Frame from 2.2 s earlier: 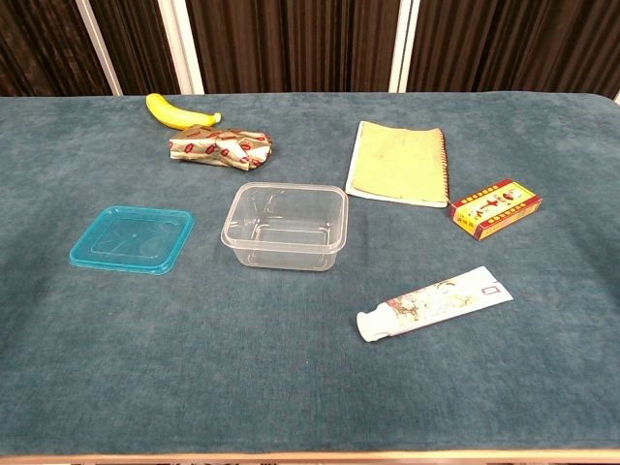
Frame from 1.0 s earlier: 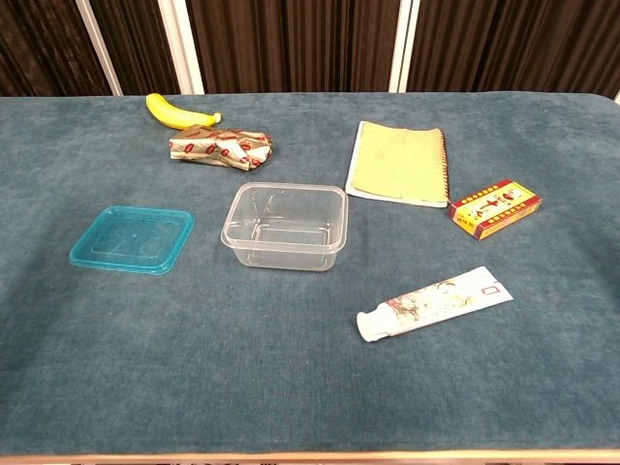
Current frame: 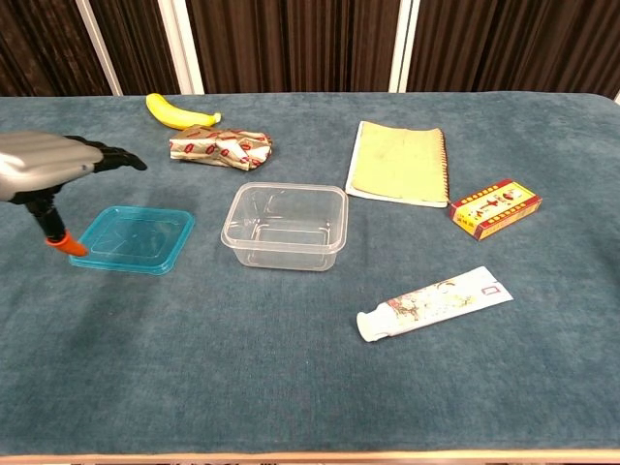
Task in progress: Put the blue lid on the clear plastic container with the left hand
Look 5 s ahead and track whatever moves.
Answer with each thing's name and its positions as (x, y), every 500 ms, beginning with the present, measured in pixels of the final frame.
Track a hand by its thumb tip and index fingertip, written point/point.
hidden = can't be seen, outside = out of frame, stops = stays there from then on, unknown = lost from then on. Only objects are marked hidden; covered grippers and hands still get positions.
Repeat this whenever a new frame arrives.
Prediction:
blue plastic lid: (133, 239) (133, 239) (133, 239) (133, 239) (132, 239) (126, 224) (147, 189) (191, 149) (250, 167) (277, 181) (282, 196)
five-fingered robot hand: (85, 253)/(145, 168) (105, 265)/(165, 183) (115, 274)/(176, 196) (120, 276)/(179, 200) (120, 276)/(177, 202) (112, 262)/(171, 189) (133, 227)/(193, 151) (177, 189)/(236, 106) (244, 208)/(291, 125) (273, 221)/(318, 141) (280, 236)/(324, 158)

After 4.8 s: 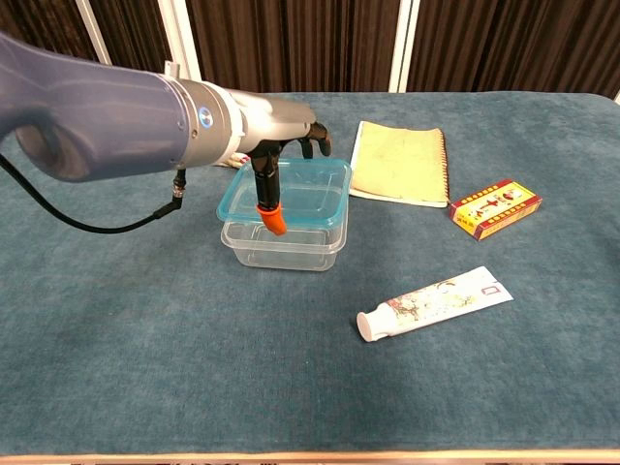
blue plastic lid: (285, 193) (278, 201) (272, 206) (279, 209) (279, 211) (282, 213) stops
five-fingered robot hand: (282, 232)/(326, 154) (276, 240)/(318, 163) (272, 246)/(310, 168) (280, 250)/(316, 171) (280, 252)/(315, 174) (284, 254)/(319, 176) (289, 254)/(324, 176) (286, 254)/(321, 176) stops

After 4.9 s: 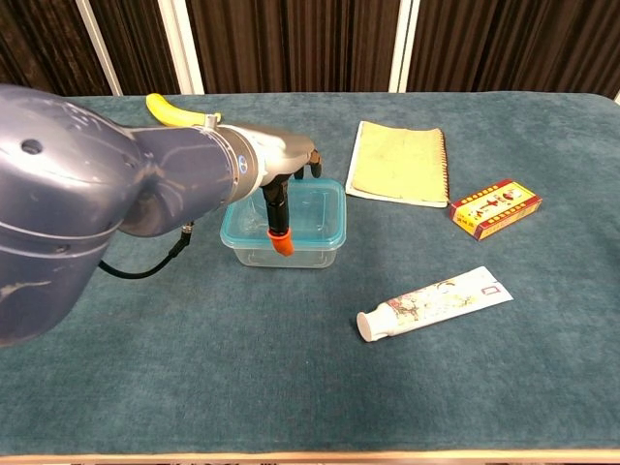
five-fingered robot hand: (288, 254)/(317, 176) (288, 256)/(318, 176) (284, 256)/(318, 173) (276, 232)/(316, 147) (283, 189)/(307, 146) (303, 155)/(306, 156) (321, 161)/(324, 165) (331, 176)/(333, 180) (333, 187)/(335, 190) (336, 192)/(338, 192) (341, 176)/(344, 180)

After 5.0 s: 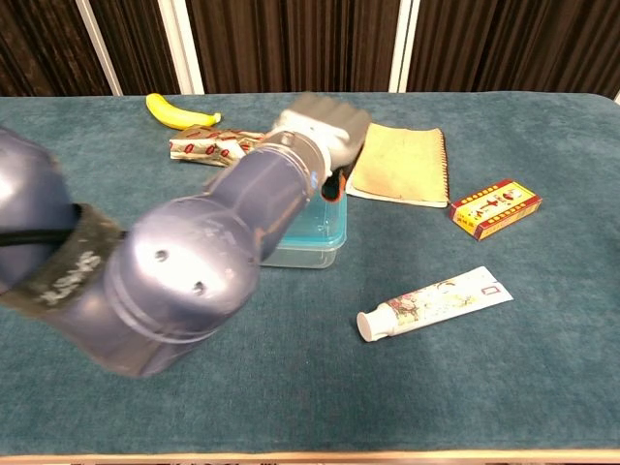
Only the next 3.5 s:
five-fingered robot hand: (341, 176)/(344, 180) (318, 202)/(319, 206) (320, 220)/(322, 224) (322, 232)/(324, 236) (327, 242)/(329, 244) (326, 246)/(328, 248) (314, 184)/(318, 176) (61, 124)/(85, 31)

